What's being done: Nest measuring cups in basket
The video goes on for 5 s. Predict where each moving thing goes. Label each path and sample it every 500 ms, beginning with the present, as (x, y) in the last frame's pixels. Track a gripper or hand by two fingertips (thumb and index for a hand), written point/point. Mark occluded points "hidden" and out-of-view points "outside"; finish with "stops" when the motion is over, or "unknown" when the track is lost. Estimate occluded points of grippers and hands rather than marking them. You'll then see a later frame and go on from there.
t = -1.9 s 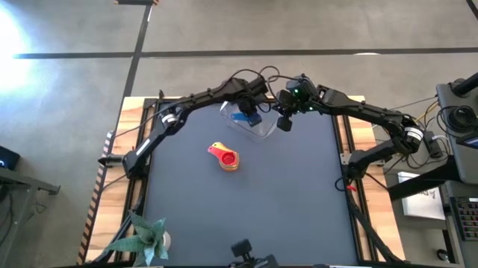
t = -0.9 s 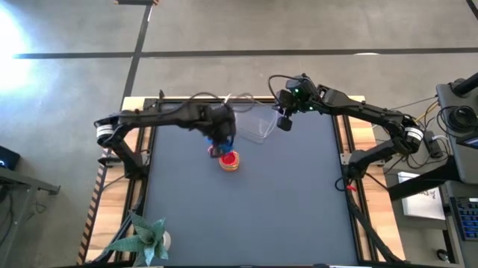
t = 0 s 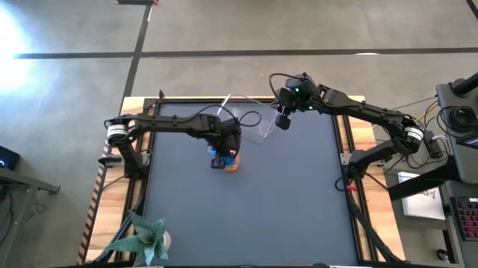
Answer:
robot's left gripper: (229, 154)/(229, 155) (231, 150)/(230, 155) (218, 147)/(213, 158) (222, 145)/(215, 156) (226, 145)/(218, 158) (225, 149)/(217, 160) (219, 152)/(216, 157) (218, 146)/(216, 151) (218, 145)/(216, 150) (221, 151)/(219, 156) (221, 147)/(217, 157)

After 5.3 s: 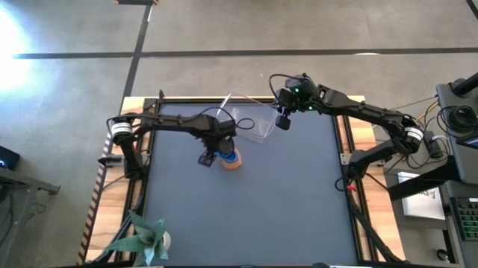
blue measuring cup: (225, 154) (225, 152) (226, 150) (229, 131) (238, 112) (245, 113) (244, 115) stops
nested red, yellow and orange measuring cups: (227, 156) (228, 155) (229, 152) (233, 133) (243, 115) (250, 116) (248, 119) (247, 122) stops
human hand: outside outside outside outside (206, 261)/(184, 250) (223, 251)/(198, 238) (223, 248)/(197, 239) (223, 245)/(195, 240) outside outside outside
robot's left gripper: (220, 148)/(216, 157) (218, 150)/(216, 155) (219, 146)/(217, 151) (221, 129)/(219, 135) (234, 107)/(232, 113) (242, 110)/(240, 115) (240, 115)/(238, 120) (240, 108)/(236, 119) (234, 98)/(234, 101) (202, 117)/(202, 117) (175, 136)/(175, 136)
robot's right gripper: (270, 105)/(270, 105) (270, 104)/(270, 104) (270, 104)/(270, 104) (270, 104)/(270, 104) (271, 102)/(271, 102) (273, 101)/(273, 101) (274, 102)/(274, 102) (274, 102)/(274, 101) (276, 96)/(276, 96) (293, 106)/(293, 106) (305, 113)/(305, 113)

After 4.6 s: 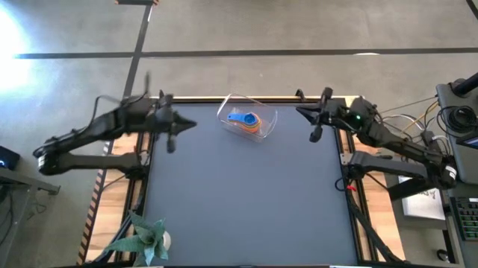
robot's left gripper: (198, 121)/(198, 121) (174, 137)/(174, 137) (166, 133)/(166, 133) (183, 143)/(183, 143) (189, 148)/(189, 148) stops
robot's right gripper: (296, 106)/(296, 106) (305, 114)/(305, 114) (329, 111)/(329, 111) (313, 122)/(313, 122) (310, 125)/(310, 125) stops

